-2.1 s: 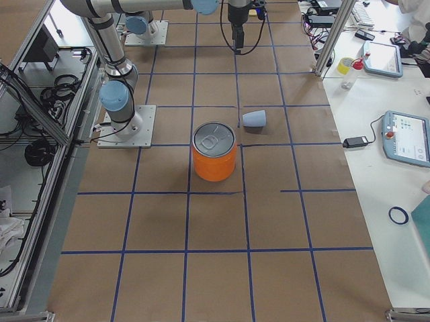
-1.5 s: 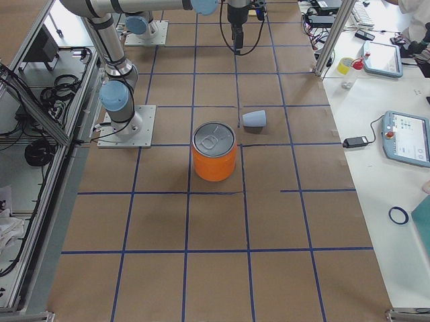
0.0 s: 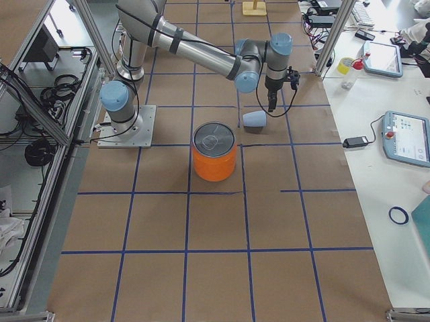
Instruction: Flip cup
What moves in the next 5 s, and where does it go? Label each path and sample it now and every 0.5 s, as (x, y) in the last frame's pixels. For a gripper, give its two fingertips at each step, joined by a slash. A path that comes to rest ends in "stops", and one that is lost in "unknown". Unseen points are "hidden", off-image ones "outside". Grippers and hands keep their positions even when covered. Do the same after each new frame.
light blue cup: (254, 119) (254, 119) (254, 119) (254, 119) (254, 117) (253, 106) (252, 95) (247, 79) (239, 61) (237, 57) (236, 59)
robot's left gripper: outside/(227, 6) outside/(226, 4) outside outside outside outside outside outside outside stops
robot's right gripper: (270, 97)/(270, 112) (265, 109)/(265, 122) (262, 111)/(263, 125) (257, 113)/(259, 127) (259, 117)/(261, 128) (261, 118)/(263, 123) (258, 96)/(261, 99) (247, 69)/(251, 72) (238, 59)/(243, 59) (233, 58)/(238, 58) (233, 61)/(237, 60)

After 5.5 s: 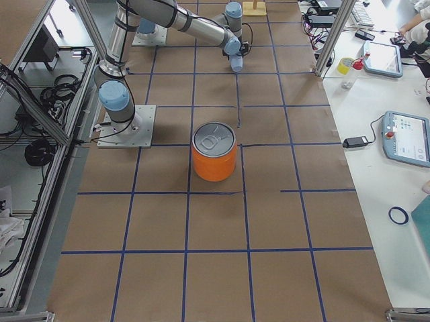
light blue cup: (236, 60) (236, 60) (236, 60) (236, 60) (236, 60) (236, 60) (236, 60) (237, 59) (238, 58) (243, 51) (248, 41)
robot's left gripper: outside outside outside outside (241, 17)/(242, 20) (241, 40)/(242, 42) (237, 53)/(238, 55) (236, 57)/(237, 58) (239, 56)/(240, 57) (246, 49)/(246, 49) (253, 35)/(253, 36)
robot's right gripper: (232, 63)/(238, 62) (229, 62)/(242, 60) (230, 59)/(245, 56) (233, 49)/(249, 48) (234, 44)/(252, 46) (238, 37)/(255, 42) (236, 38)/(248, 46) (232, 38)/(239, 49) (230, 39)/(232, 52) (228, 39)/(228, 52) (229, 38)/(228, 52)

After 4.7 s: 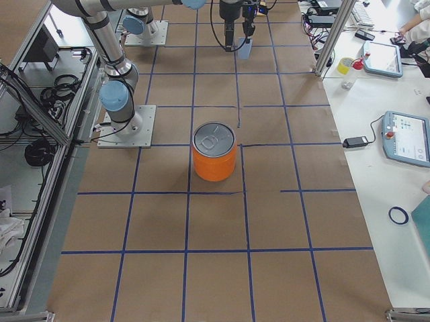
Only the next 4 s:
light blue cup: (245, 48) (250, 37) (255, 26) (257, 22) (257, 26) stops
robot's left gripper: (247, 46)/(247, 47) (257, 26)/(257, 27) (258, 20)/(258, 20) (256, 24)/(256, 25) (256, 28)/(256, 29) (255, 29)/(255, 31) (254, 16)/(253, 24) outside/(244, 1) outside
robot's right gripper: (229, 39)/(228, 52) (229, 38)/(228, 52) (228, 38)/(228, 52) (228, 38)/(228, 52) (231, 39)/(231, 53) (235, 38)/(235, 52) (236, 38)/(236, 52) stops

